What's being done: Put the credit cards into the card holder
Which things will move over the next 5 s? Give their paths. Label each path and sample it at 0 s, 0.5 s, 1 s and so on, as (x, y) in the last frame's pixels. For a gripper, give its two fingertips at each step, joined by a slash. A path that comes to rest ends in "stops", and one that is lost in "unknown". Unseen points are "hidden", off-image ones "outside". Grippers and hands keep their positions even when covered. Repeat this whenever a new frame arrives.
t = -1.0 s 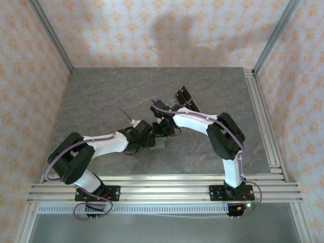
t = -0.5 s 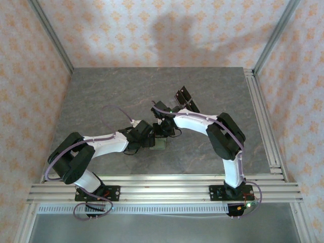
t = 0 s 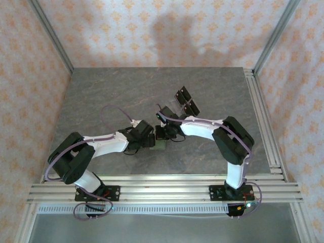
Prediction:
robot's left gripper: (135, 141)/(151, 140) (135, 141)/(151, 140) (135, 141)/(151, 140) (135, 141)/(151, 140) (135, 141)/(151, 140) (134, 141)/(151, 140) (133, 141)/(150, 140) (129, 122)/(147, 120) (87, 107)/(108, 102) (86, 120)/(105, 116) (96, 115)/(114, 113)
robot's right gripper: (159, 137)/(159, 137) (159, 137)/(159, 137) (159, 139)/(159, 139) (159, 139)/(159, 139) (159, 139)/(159, 139) (159, 139)/(159, 139) (158, 139)/(166, 138) (164, 111)/(181, 113) (222, 90)/(239, 100) (221, 111)/(239, 116) (220, 111)/(237, 116)

